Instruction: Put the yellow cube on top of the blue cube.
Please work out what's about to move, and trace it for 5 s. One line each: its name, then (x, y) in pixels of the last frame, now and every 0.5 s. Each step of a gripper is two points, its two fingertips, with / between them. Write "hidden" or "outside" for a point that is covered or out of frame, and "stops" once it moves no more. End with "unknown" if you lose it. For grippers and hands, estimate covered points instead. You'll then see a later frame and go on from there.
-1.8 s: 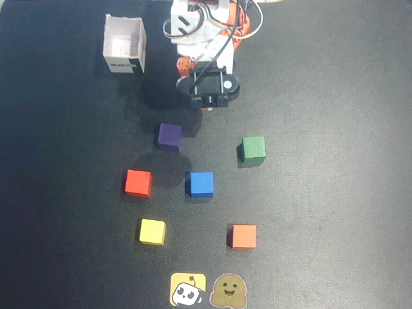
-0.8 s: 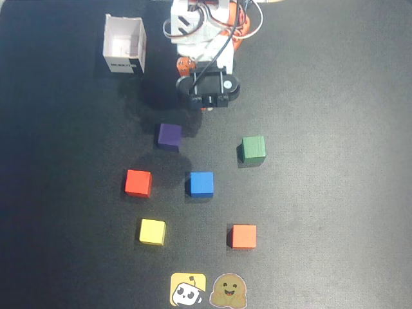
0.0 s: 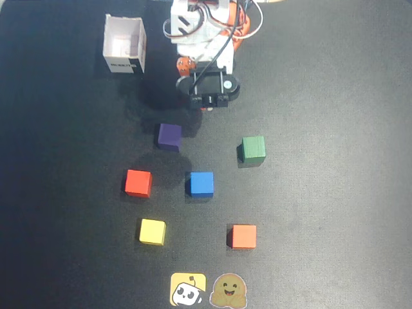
gripper: (206, 107)/(206, 107) (206, 107)/(206, 107) (206, 107)/(206, 107) (206, 107)/(206, 107) (205, 111)/(205, 111) (189, 145)/(176, 143) (168, 189)/(151, 184) (164, 210)/(147, 205) (170, 222)/(147, 216) (168, 229)/(145, 223) (168, 233)/(147, 228)

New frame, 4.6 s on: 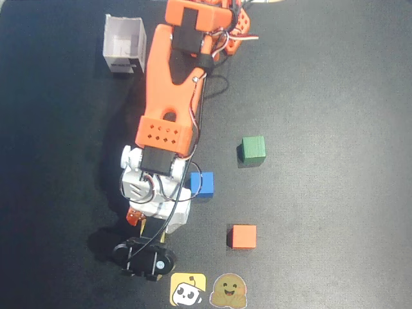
yellow cube: (153, 232) (154, 225) (156, 218) (158, 211) (184, 188) (198, 178) (200, 176) (200, 176) (200, 176) hidden hidden
gripper: (167, 230)/(145, 224) (168, 232)/(149, 227) (168, 232)/(155, 228) (171, 209)/(157, 204) (194, 188)/(180, 183) (212, 177)/(198, 174) (212, 173)/(198, 170) (212, 175)/(197, 172) (211, 177)/(188, 171) (213, 172)/(191, 168) (209, 136)/(208, 136)

